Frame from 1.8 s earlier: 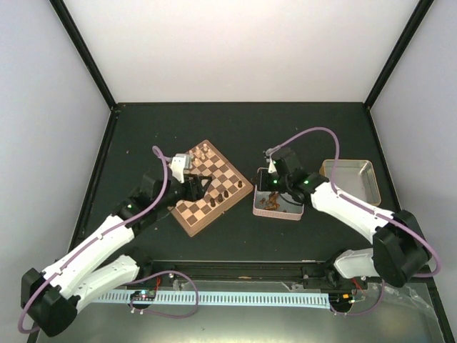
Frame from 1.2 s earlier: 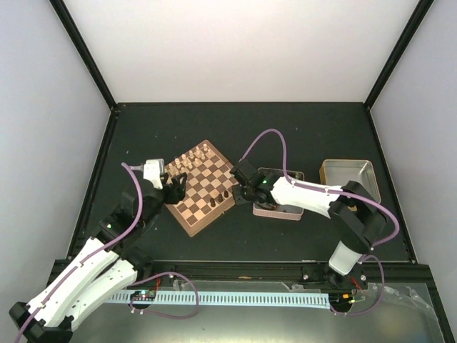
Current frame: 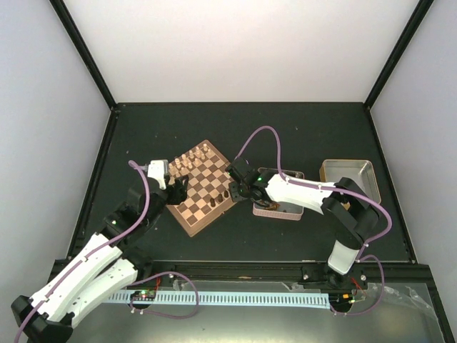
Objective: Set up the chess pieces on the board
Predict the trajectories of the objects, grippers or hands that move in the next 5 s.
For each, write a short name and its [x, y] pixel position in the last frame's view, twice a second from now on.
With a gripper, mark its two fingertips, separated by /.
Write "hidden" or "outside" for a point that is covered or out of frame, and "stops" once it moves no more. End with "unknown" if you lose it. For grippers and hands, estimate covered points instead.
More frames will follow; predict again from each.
robot's left gripper: [169, 177]/[187, 177] [169, 177]/[187, 177] [169, 177]/[187, 177] [169, 178]/[188, 178] [170, 179]/[189, 179] [171, 179]/[189, 179] [173, 178]/[191, 178] [171, 169]/[191, 172] [154, 168]/[180, 175] [154, 170]/[180, 177] [162, 172]/[187, 179]
robot's right gripper: [234, 191]/[241, 189] [236, 191]/[238, 191] [228, 178]/[230, 178] [232, 177]/[234, 176] [233, 178]/[236, 177] [229, 177]/[236, 174] [254, 160]/[264, 159] [267, 175]/[275, 175] [267, 176]/[272, 176] [268, 176]/[270, 176] [268, 168]/[270, 168]

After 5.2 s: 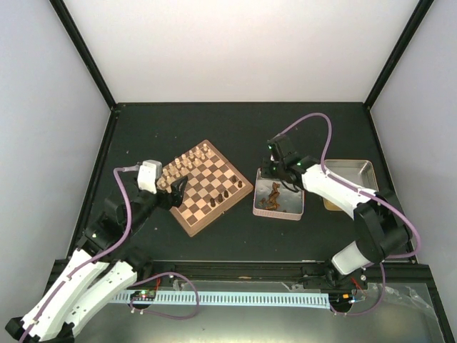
robot's left gripper: [162, 170]/[187, 177] [154, 170]/[179, 175] [153, 170]/[179, 175] [153, 170]/[179, 176] [154, 175]/[181, 176] [142, 182]/[170, 176] [123, 217]/[144, 198] [123, 242]/[136, 222] [129, 241]/[139, 225] [138, 239]/[149, 223] [141, 240]/[150, 229]
robot's right gripper: [264, 167]/[266, 167] [233, 166]/[235, 165] [225, 180]/[227, 180] [225, 181]/[227, 180] [221, 171]/[227, 170] [224, 170]/[230, 169] [228, 174]/[234, 172] [230, 176]/[235, 175] [232, 175]/[237, 173] [246, 184]/[252, 183] [251, 192]/[257, 190]

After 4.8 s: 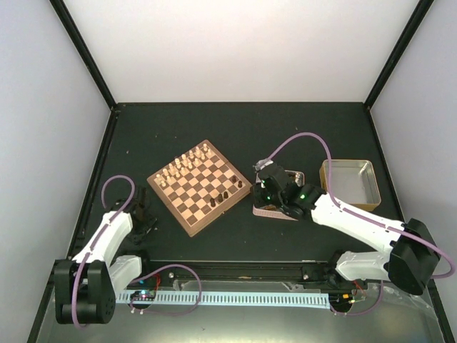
dark brown chess pawn: hidden hidden hidden hidden hidden [253, 184] [248, 170] hidden hidden [248, 162] [248, 161]
robot's left gripper: [141, 239]/[151, 227] [139, 240]/[147, 230] [138, 238]/[143, 231] [140, 234]/[142, 231] [153, 226]/[155, 224] [183, 189]/[185, 188] [236, 178]/[237, 180] [249, 177]/[250, 180] [249, 177]/[250, 180] [235, 154]/[251, 175] [237, 157]/[243, 158]
robot's right gripper: [251, 189]/[256, 188] [253, 194]/[258, 192] [253, 193]/[258, 192] [253, 193]/[258, 191] [256, 189]/[260, 188] [252, 181]/[256, 181] [244, 169]/[251, 168] [246, 173]/[254, 173] [249, 176]/[251, 176] [254, 168]/[255, 169] [251, 159]/[251, 158]

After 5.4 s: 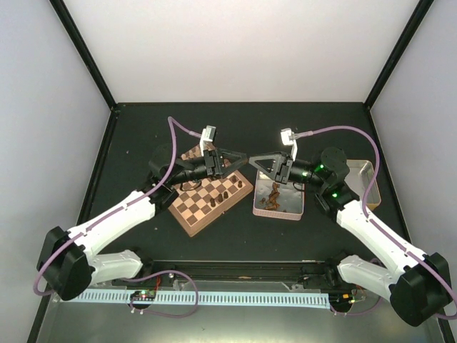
dark brown chess pawn: [248, 159] [248, 159] [226, 172] hidden hidden hidden hidden [227, 184] stops
robot's left gripper: [246, 160]/[246, 157] [246, 160]/[246, 159] [221, 172]/[223, 172] [220, 178]/[222, 179] [226, 183]/[228, 184] [225, 182]/[228, 183] [223, 178]/[232, 181] [212, 164]/[226, 167] [207, 168]/[221, 172] [210, 171]/[224, 175] [211, 172]/[225, 177]
robot's right gripper: [250, 159]/[250, 159] [251, 160]/[251, 158] [264, 159]/[275, 160] [269, 163]/[281, 166] [270, 165]/[283, 167] [269, 166]/[283, 168] [269, 168]/[283, 169] [275, 180]/[289, 182] [274, 182]/[280, 182] [275, 189]/[280, 188] [273, 185]/[275, 185]

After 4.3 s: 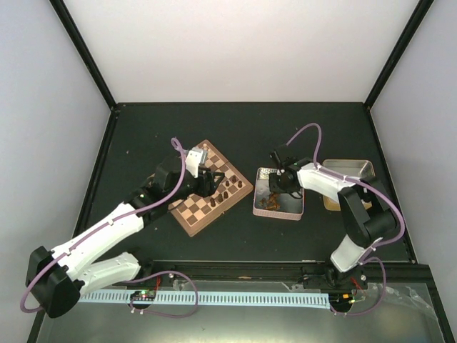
dark brown chess pawn: hidden hidden hidden [255, 171] [244, 177] [238, 179] [239, 174] [241, 166] [242, 160] [238, 159] [231, 161]
robot's left gripper: [210, 170]/[223, 175] [211, 172]/[224, 176] [214, 172]/[228, 176] [228, 178]/[241, 178] [238, 180]/[243, 178] [243, 179]/[245, 178] [242, 172]/[243, 170] [242, 159]/[243, 158] [242, 158]/[242, 157] [198, 166]/[206, 158] [161, 174]/[179, 171]
robot's right gripper: [275, 187]/[281, 187] [274, 186]/[275, 186] [268, 175]/[270, 175] [252, 176]/[254, 176] [240, 183]/[241, 182] [240, 184]/[241, 183] [238, 181]/[246, 176] [240, 164]/[241, 165] [244, 164]/[244, 164] [241, 155]/[243, 155] [226, 167]/[229, 166]

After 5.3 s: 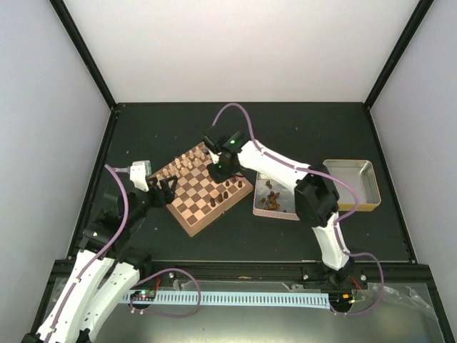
dark brown chess piece: [268, 184] hidden hidden hidden [268, 184] hidden hidden hidden hidden [258, 174] [254, 179]
robot's left gripper: [157, 179]/[176, 178] [156, 180]/[176, 179] [156, 179]/[177, 179] [156, 179]/[177, 179] [161, 176]/[181, 177] [170, 171]/[188, 172] [173, 170]/[190, 170] [175, 171]/[191, 171] [182, 172]/[197, 174] [221, 177]/[234, 183] [244, 175]/[253, 181]
robot's right gripper: [219, 178]/[221, 177] [219, 186]/[221, 184] [219, 189]/[223, 187] [216, 188]/[223, 183] [239, 164]/[249, 161] [262, 182]/[271, 181] [263, 181]/[270, 180] [266, 181]/[270, 181] [266, 180]/[270, 180] [256, 167]/[257, 169] [257, 171]/[257, 174]

